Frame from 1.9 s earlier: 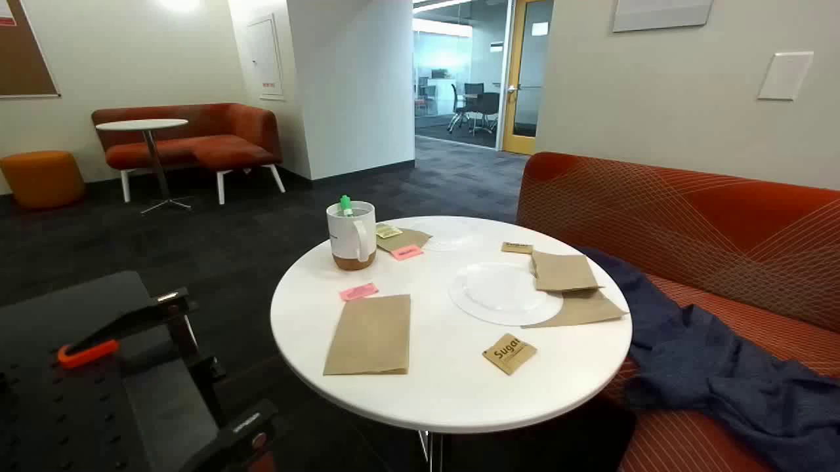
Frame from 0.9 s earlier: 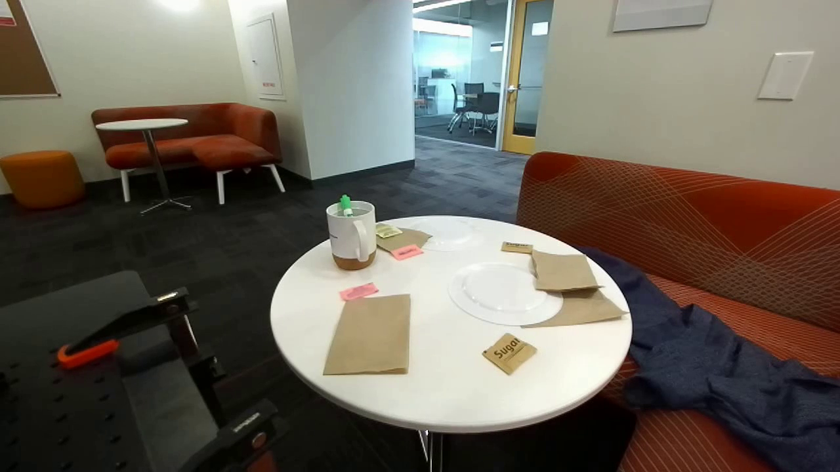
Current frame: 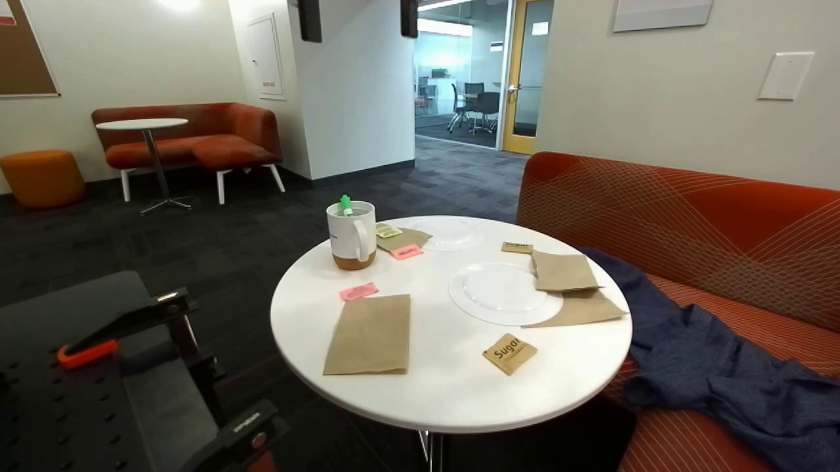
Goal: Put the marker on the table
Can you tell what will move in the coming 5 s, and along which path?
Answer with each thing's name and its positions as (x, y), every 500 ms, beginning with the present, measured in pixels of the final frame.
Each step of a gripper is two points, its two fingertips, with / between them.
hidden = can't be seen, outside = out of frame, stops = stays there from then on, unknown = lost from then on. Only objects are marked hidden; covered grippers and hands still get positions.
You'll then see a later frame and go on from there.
gripper: (408, 39)/(318, 42) (375, 71)/(302, 72) (359, 91)/(296, 95) (344, 104)/(287, 103) (346, 104)/(289, 103) (347, 114)/(291, 116) (350, 133)/(295, 139) (334, 165)/(300, 171) (347, 167)/(316, 174) (351, 169)/(323, 176) (357, 185)/(334, 190)

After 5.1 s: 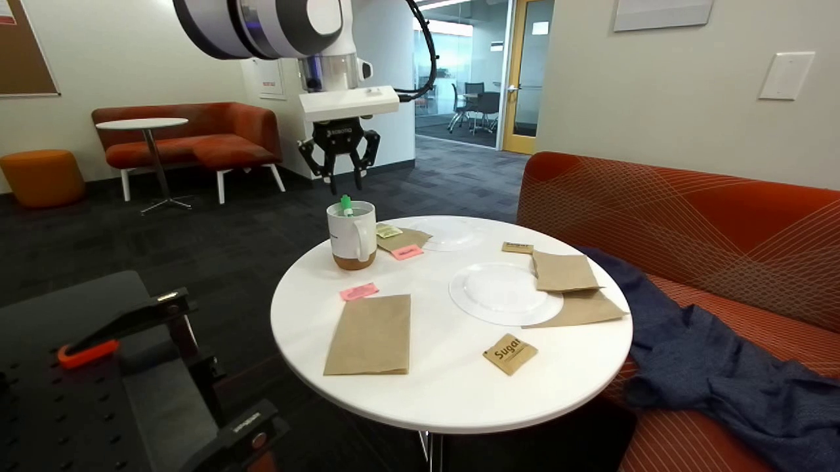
green and white marker: (352, 228) (352, 228) (352, 228) (352, 228) (352, 228) (353, 228) (353, 223) (352, 196) (355, 166) (359, 136) (378, 152)
gripper: (358, 188)/(336, 193) (359, 198)/(336, 202) (359, 205)/(336, 209) (359, 210)/(339, 214) (359, 214)/(339, 217) (354, 218)/(345, 220) (353, 213)/(344, 214) (353, 188)/(344, 190) (349, 156)/(339, 158) (356, 124)/(347, 127) (383, 142)/(372, 145)

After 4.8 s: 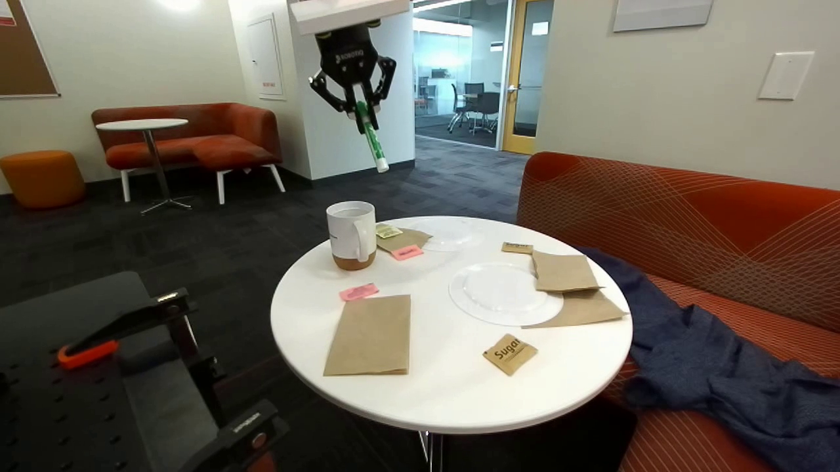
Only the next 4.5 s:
green and white marker: (371, 136) (387, 176) (398, 223) (408, 261) (417, 284) (428, 301) (438, 311) stops
gripper: (375, 128)/(365, 131) (390, 166)/(378, 169) (402, 211)/(391, 214) (408, 253)/(396, 257) (421, 271)/(409, 275) (428, 289)/(417, 292) (446, 282)/(410, 291) (454, 232)/(402, 249) (457, 170)/(401, 192) (447, 137)/(389, 161)

